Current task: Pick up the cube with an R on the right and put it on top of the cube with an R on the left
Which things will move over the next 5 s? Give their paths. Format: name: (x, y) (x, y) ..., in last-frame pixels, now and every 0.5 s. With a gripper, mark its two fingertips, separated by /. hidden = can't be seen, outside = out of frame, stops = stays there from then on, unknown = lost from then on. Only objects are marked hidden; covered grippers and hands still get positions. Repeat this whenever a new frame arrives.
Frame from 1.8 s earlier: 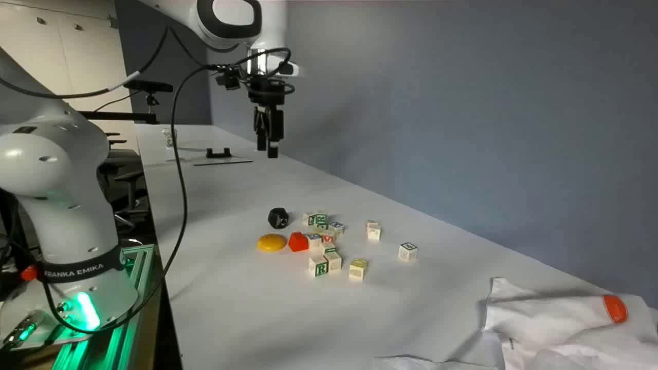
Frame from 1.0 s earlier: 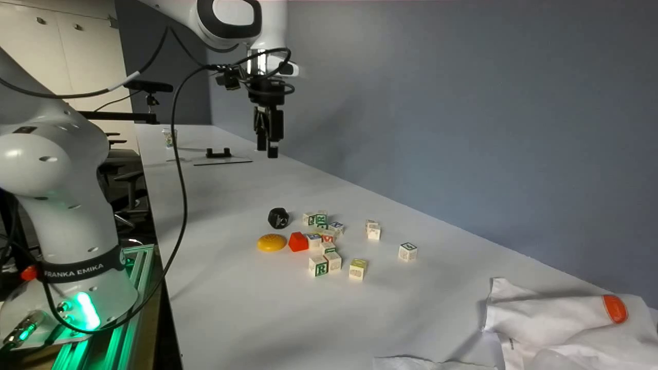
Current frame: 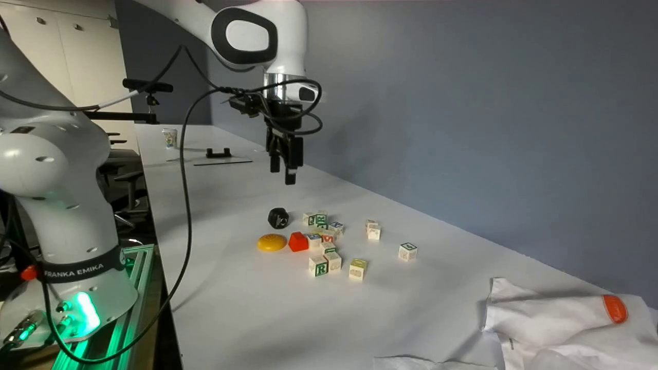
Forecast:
wooden cube with green R: (319, 265) (319, 265) (319, 265) (319, 265) (319, 265) (319, 265) (319, 265) (319, 251) (317, 211) (320, 193) (318, 197)
gripper: (290, 184)/(276, 173) (302, 219)/(287, 207) (301, 243)/(286, 229) (304, 251)/(288, 235) (314, 257)/(296, 238) (326, 266)/(305, 248) (325, 273)/(312, 260) (325, 258)/(317, 253) (322, 215)/(313, 211) (327, 194)/(318, 191) (321, 203)/(312, 200)

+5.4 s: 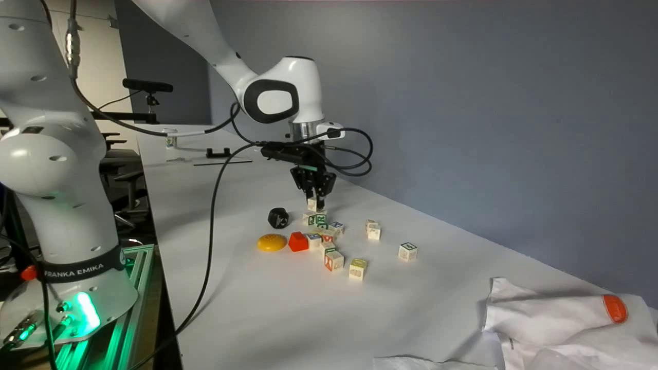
gripper: (321, 207)/(312, 204) (326, 207)/(317, 204) (326, 210)/(317, 207) (331, 209)/(315, 204) (335, 206)/(312, 199) (328, 210)/(305, 201) (327, 209)/(305, 200) (325, 209)/(303, 199) (323, 210)/(301, 199) (325, 211)/(304, 202) (317, 208)/(297, 199)

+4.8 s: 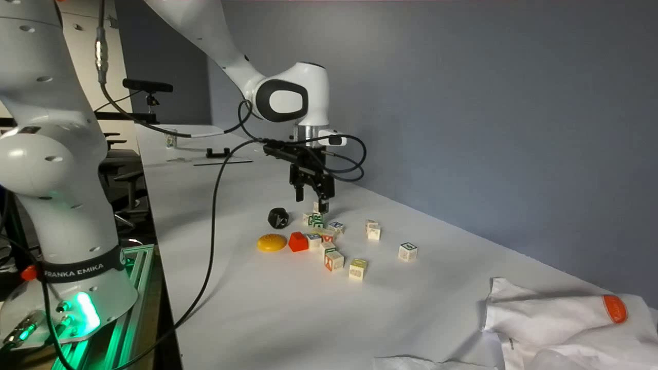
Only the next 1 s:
gripper: (322, 211)/(301, 201) (312, 206)/(293, 197) (307, 209)/(289, 197)

